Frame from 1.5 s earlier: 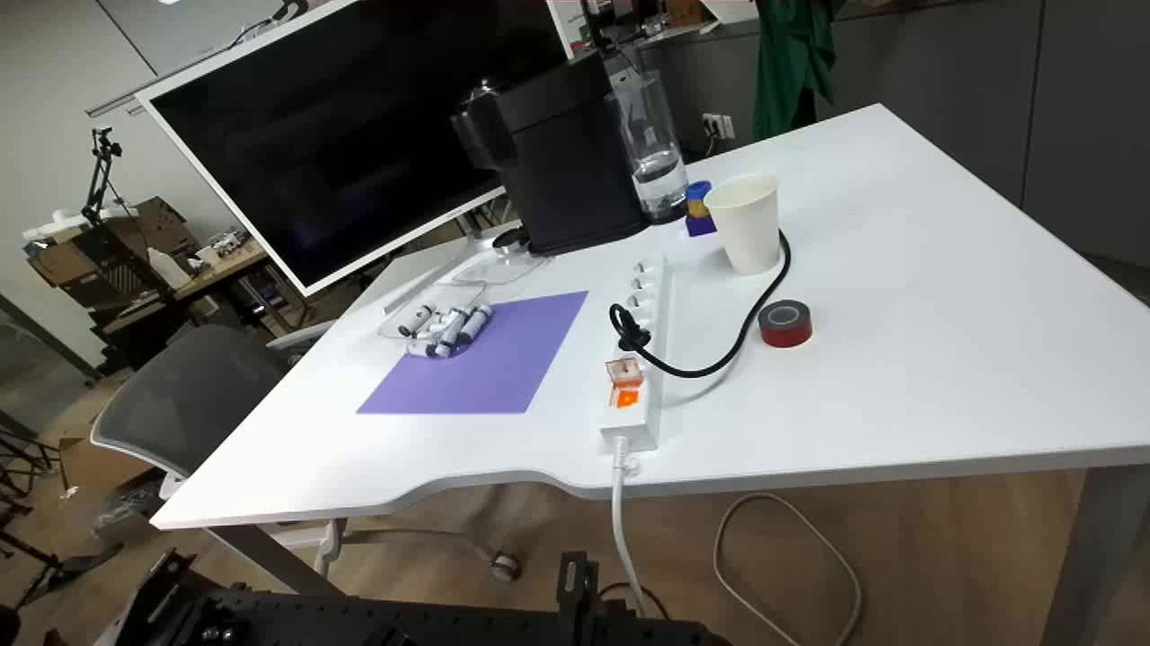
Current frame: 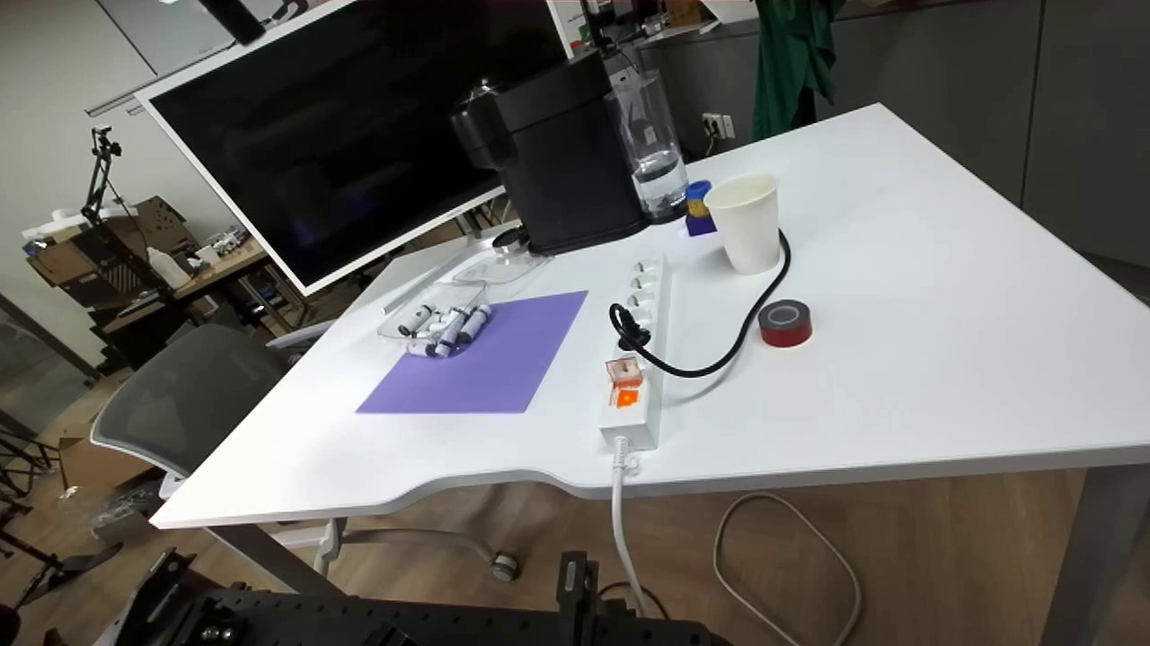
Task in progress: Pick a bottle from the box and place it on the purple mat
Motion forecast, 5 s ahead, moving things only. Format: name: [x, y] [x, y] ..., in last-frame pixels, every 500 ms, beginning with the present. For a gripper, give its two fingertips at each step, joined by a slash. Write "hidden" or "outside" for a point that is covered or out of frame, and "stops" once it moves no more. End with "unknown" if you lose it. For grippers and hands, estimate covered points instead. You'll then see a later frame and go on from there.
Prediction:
gripper: outside/[259, 32] [354, 140]/[291, 185] [367, 208]/[305, 245] [365, 207]/[304, 241] [397, 238]/[353, 249] [436, 264]/[404, 261] [450, 280]/[422, 275] [453, 296]/[426, 291] [454, 304]/[428, 299] [455, 315]/[428, 310] [458, 320]/[435, 316]

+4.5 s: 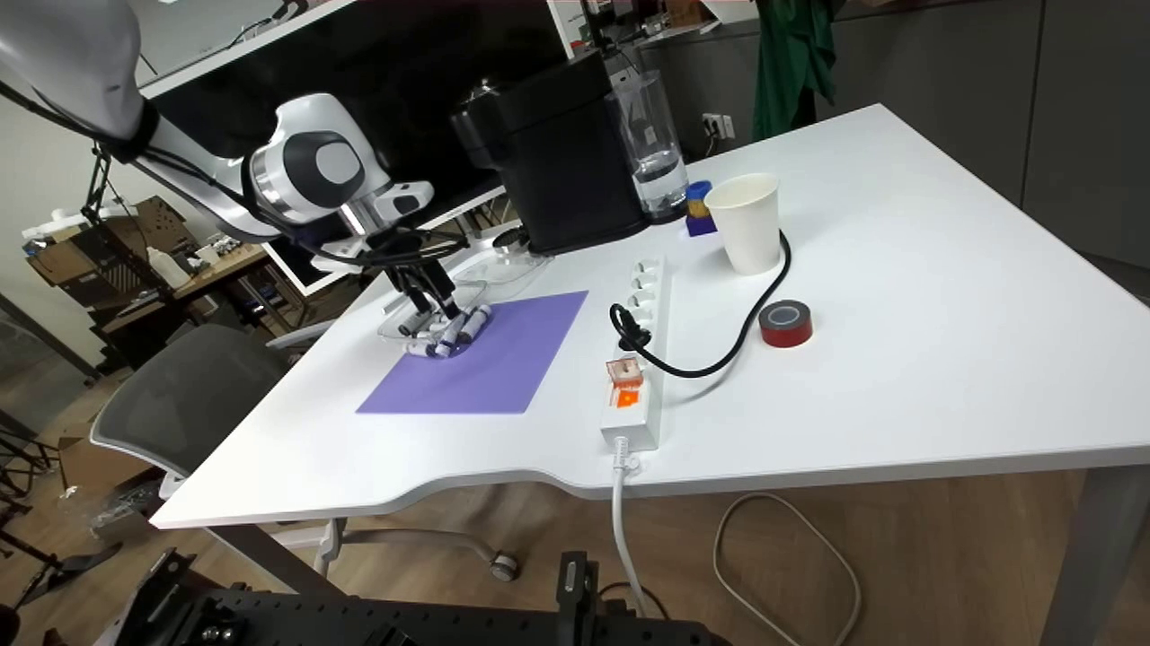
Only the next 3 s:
small white bottle with dark band: [435, 328] [435, 328] [436, 322] [432, 291] [456, 264] [488, 311] [508, 328]
gripper: [455, 315]/[428, 310] [458, 321]/[436, 317] [461, 320]/[451, 319] [451, 278]/[442, 277] [474, 249]/[466, 246] [511, 297]/[504, 290] [525, 327]/[518, 310]

